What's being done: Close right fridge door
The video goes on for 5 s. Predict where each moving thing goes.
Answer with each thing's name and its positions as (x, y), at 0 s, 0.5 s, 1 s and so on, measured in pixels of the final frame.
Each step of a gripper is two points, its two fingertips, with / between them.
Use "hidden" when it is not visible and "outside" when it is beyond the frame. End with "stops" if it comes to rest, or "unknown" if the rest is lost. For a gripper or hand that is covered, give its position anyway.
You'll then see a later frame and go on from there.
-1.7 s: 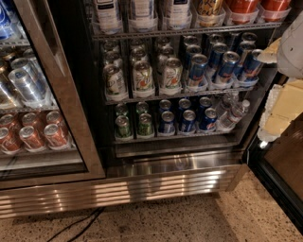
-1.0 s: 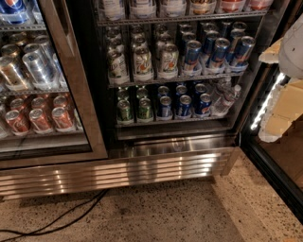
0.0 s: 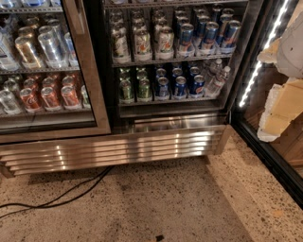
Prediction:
steel-framed glass fridge door: (273, 97) (262, 88) (251, 79) (208, 74) (164, 69) (135, 67) (134, 72) (125, 76) (104, 79) (90, 80) (90, 80)
robot gripper with yellow fingers: (265, 138)/(259, 58) (265, 138)/(259, 58) (266, 138)/(259, 58) (266, 138)/(259, 58) (266, 138)/(259, 58) (266, 138)/(260, 58) (266, 138)/(260, 58) (263, 136)/(258, 58) (255, 130)/(252, 58) (246, 122)/(245, 58) (234, 112)/(237, 57)

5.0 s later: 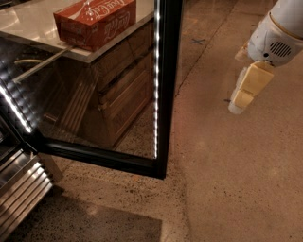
steel-framed glass fridge door: (90, 80) (90, 80) (90, 80) (90, 80) (90, 80) (90, 80) (90, 80) (90, 80) (90, 80) (87, 85) (85, 90)
robot gripper with yellow fingers: (234, 112)/(237, 57) (213, 102)/(217, 52) (192, 93)/(197, 47) (178, 86)/(183, 44) (181, 93)/(184, 49) (180, 92)/(182, 51) (179, 86)/(180, 58) (179, 80)/(179, 67) (180, 76)/(180, 72) stops

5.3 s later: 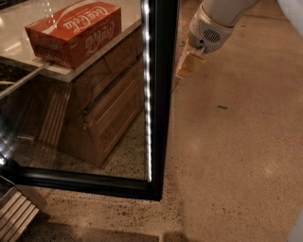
steel-framed glass fridge door: (83, 94) (112, 99) (153, 98) (192, 96) (169, 95) (138, 94) (133, 94) (128, 93) (126, 91) (139, 85) (155, 78)

